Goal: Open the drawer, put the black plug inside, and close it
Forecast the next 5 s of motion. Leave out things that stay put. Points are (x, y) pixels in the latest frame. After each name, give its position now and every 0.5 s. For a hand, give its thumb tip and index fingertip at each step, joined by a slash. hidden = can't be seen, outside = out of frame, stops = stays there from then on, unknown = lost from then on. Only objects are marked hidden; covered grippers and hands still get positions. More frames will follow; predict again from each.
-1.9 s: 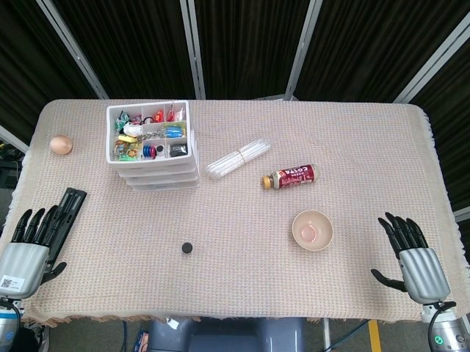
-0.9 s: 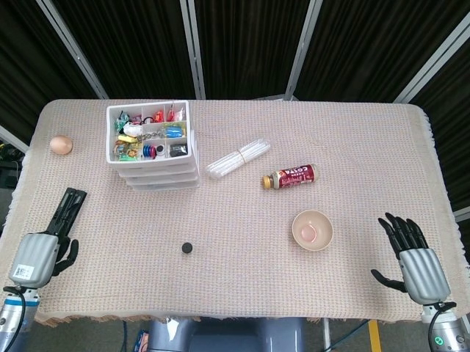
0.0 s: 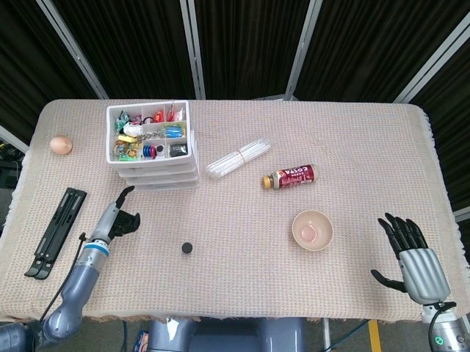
clear plastic drawer: (161, 169) (161, 169) (161, 169) (161, 169) (161, 170) (162, 174) (162, 178) (162, 178) (162, 178) (162, 182) (162, 189)
left robot hand: (138, 214)/(134, 187) (156, 208)/(153, 183) (161, 204)/(160, 182) (169, 200)/(169, 180) (174, 200)/(174, 181) (173, 206)/(176, 188) (164, 221)/(171, 204) (148, 221)/(157, 201) (134, 210)/(143, 191) (131, 213)/(140, 199) (129, 222)/(138, 203)

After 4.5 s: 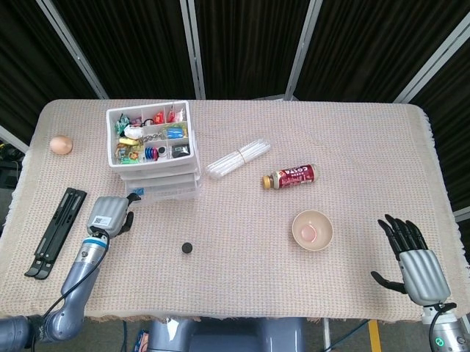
black plug: (187, 248) (187, 248) (187, 248) (187, 248) (187, 248) (187, 248) (187, 248) hidden hidden hidden (170, 195)
clear plastic drawer: (162, 182) (162, 189) (162, 195) stops
left robot hand: (131, 213)/(140, 199) (129, 222)/(138, 203) (131, 234)/(140, 208) (148, 252)/(162, 222) (163, 260)/(178, 233) (180, 254)/(192, 232) (193, 248)/(199, 234) (195, 242)/(201, 231) (187, 219)/(191, 207) (171, 198)/(178, 182) (165, 199)/(173, 181)

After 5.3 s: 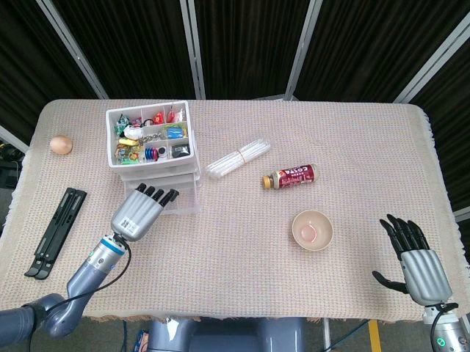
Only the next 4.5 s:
black plug: (173, 195) (171, 194) (171, 194) (173, 187) (160, 177) (148, 177) (148, 172) (151, 164) hidden hidden
clear plastic drawer: (162, 195) (162, 195) (162, 195) (162, 189) (156, 181) (155, 180) (153, 174) (154, 167) (156, 163) (156, 161)
white drawer cabinet: (154, 146) (154, 146) (154, 146) (154, 143) (151, 138) stops
left robot hand: (171, 199)/(177, 192) (165, 234)/(177, 229) (162, 238)/(175, 232) (160, 226)/(172, 220) (153, 218)/(164, 211) (140, 218)/(151, 210) (137, 210)/(148, 202) (148, 199)/(156, 191) (148, 189)/(154, 179) (146, 192)/(151, 180)

